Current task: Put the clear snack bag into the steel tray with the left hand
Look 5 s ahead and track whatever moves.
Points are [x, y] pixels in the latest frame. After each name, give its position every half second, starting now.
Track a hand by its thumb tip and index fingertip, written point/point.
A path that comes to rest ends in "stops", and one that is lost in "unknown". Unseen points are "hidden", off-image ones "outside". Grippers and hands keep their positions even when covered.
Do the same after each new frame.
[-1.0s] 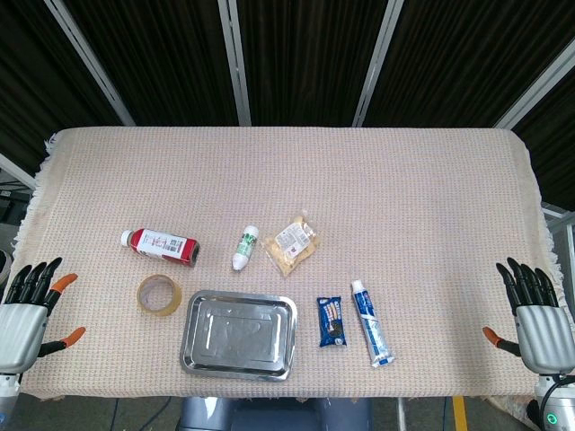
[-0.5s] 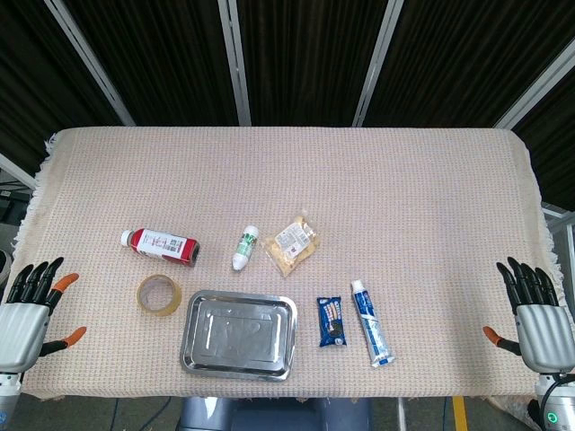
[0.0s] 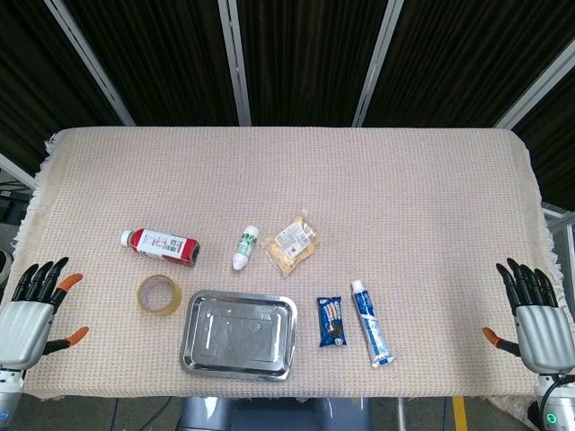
clear snack bag: [291, 244] [291, 244] [291, 244] [291, 244] [291, 244] [293, 246] [301, 249] [299, 259] [265, 303] [255, 329] [256, 336]
left robot hand: [88, 329]/[82, 276] [108, 320]/[111, 268] [163, 284]/[183, 233] [242, 277]/[273, 227] [268, 265]/[297, 217] [283, 266]/[307, 221] [294, 265]/[314, 230] [288, 273]/[313, 239] [249, 313]/[282, 282] [236, 338]/[274, 302] [216, 336]/[243, 279]
right robot hand: [483, 329]/[498, 265] [486, 330]/[500, 265] [488, 330]/[503, 266] [484, 332]/[498, 268] [483, 333]/[496, 268] [488, 336]/[502, 270] [487, 335]/[500, 270] [475, 330]/[484, 264] [467, 328]/[472, 262] [461, 327]/[465, 263] [461, 325]/[465, 261]

